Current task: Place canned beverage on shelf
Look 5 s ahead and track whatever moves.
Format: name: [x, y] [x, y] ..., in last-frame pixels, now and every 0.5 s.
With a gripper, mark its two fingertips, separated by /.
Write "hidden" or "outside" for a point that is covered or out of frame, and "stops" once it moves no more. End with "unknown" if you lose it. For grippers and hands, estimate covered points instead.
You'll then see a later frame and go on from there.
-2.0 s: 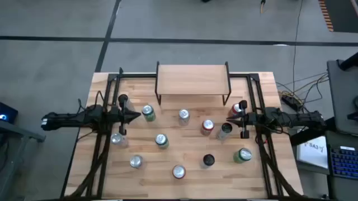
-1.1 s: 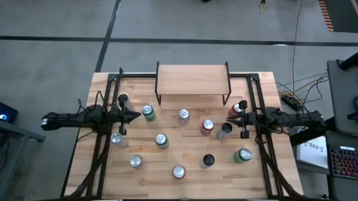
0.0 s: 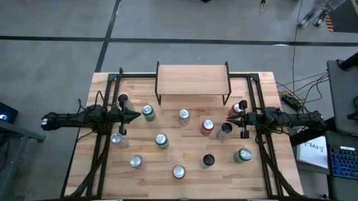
robot's left gripper: [141, 114]/[141, 114] [141, 114]/[141, 114] [141, 114]/[141, 114] [141, 114]/[141, 114] [136, 110]/[136, 110] [120, 100]/[120, 100] [131, 101]/[131, 101] [153, 109]/[153, 109] [164, 117]/[164, 117] [177, 117]/[177, 117] [181, 116]/[181, 118]
robot's right gripper: [224, 121]/[224, 121] [224, 121]/[224, 121] [224, 121]/[224, 121] [224, 121]/[224, 121] [224, 121]/[224, 121] [230, 115]/[230, 114] [231, 113]/[231, 113] [232, 112]/[231, 111] [230, 113]/[230, 112] [229, 107]/[229, 106] [226, 102]/[226, 102]

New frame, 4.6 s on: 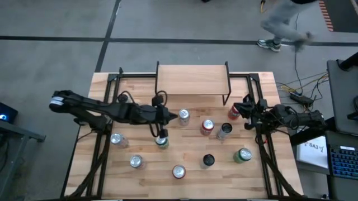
silver Diet Coke can: [184, 117] [184, 117] [184, 117] [184, 117] [184, 117] [184, 117] [184, 117] [184, 117] [186, 118] [188, 119] [190, 106]
robot's left gripper: [178, 116]/[178, 116] [182, 116]/[182, 119] [184, 112]/[187, 122] [185, 110]/[189, 123] [184, 108]/[188, 120] [183, 107]/[188, 119] [183, 109]/[188, 121] [184, 109]/[188, 120] [184, 112]/[188, 122] [189, 111]/[191, 123] [197, 102]/[197, 115]
robot's right gripper: [229, 106]/[229, 106] [224, 103]/[224, 102] [219, 105]/[219, 104] stops

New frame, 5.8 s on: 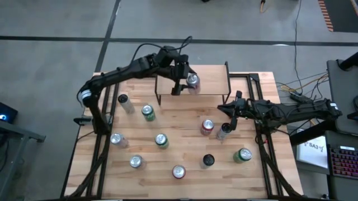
robot's left gripper: [195, 74]/[193, 86] [197, 74]/[195, 85] [200, 76]/[197, 86] [202, 76]/[199, 86] [202, 75]/[198, 87] [200, 71]/[197, 84] [195, 70]/[192, 82] [188, 81]/[185, 89] [175, 93]/[175, 94] [182, 96]/[182, 96] [191, 95]/[191, 95]
robot's right gripper: [216, 108]/[217, 107] [216, 108]/[216, 108] [216, 108]/[216, 108] [216, 108]/[216, 108] [216, 108]/[216, 108] [216, 108]/[216, 108] [216, 108]/[216, 108] [215, 108]/[216, 107] [215, 107]/[215, 107] [217, 100]/[217, 100] [213, 90]/[213, 90]

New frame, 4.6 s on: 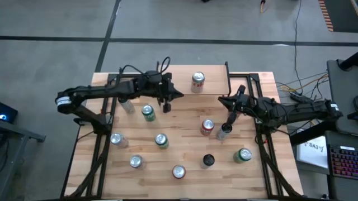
robot's left gripper: [184, 96]/[184, 96] [192, 94]/[192, 94] [196, 90]/[196, 90] [197, 88]/[197, 88] [195, 85]/[195, 85] [193, 85]/[193, 85] [189, 88]/[189, 88] [177, 88]/[177, 88] [174, 89]/[174, 89] stops
robot's right gripper: [217, 98]/[217, 97] [211, 90]/[212, 90] [210, 91]/[210, 90] [210, 92]/[210, 91] [208, 93]/[208, 93] [203, 89]/[203, 89] [201, 88]/[201, 88] [201, 84]/[201, 84] [200, 82]/[200, 81] stops

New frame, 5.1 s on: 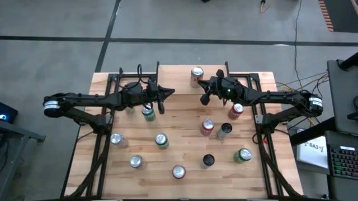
robot's left gripper: [175, 91]/[175, 91] [175, 90]/[175, 90] [175, 90]/[175, 90] [175, 90]/[175, 90] [175, 90]/[175, 90] [175, 90]/[175, 90] [175, 90]/[175, 90] [175, 91]/[175, 91] [175, 92]/[175, 92] [176, 91]/[176, 91] [183, 92]/[183, 92]

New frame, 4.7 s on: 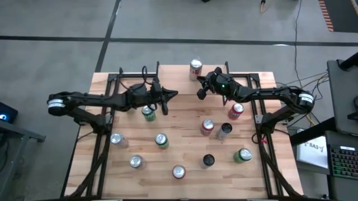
robot's left gripper: [178, 93]/[178, 93] [186, 91]/[186, 91] [197, 87]/[197, 87] [197, 82]/[197, 82] [196, 78]/[196, 78] [195, 75]/[195, 75] [193, 72]/[193, 72] [195, 76]/[195, 76] [187, 76]/[187, 76] [173, 77]/[173, 77] [171, 78]/[171, 78]
robot's right gripper: [196, 78]/[197, 78] [201, 84]/[201, 84] [206, 88]/[206, 88] [205, 90]/[206, 90] [206, 90]/[206, 90] [206, 91]/[206, 90] [206, 91]/[206, 91] [204, 90]/[205, 89] [201, 81]/[201, 81] [196, 78]/[196, 78] [195, 73]/[195, 73]

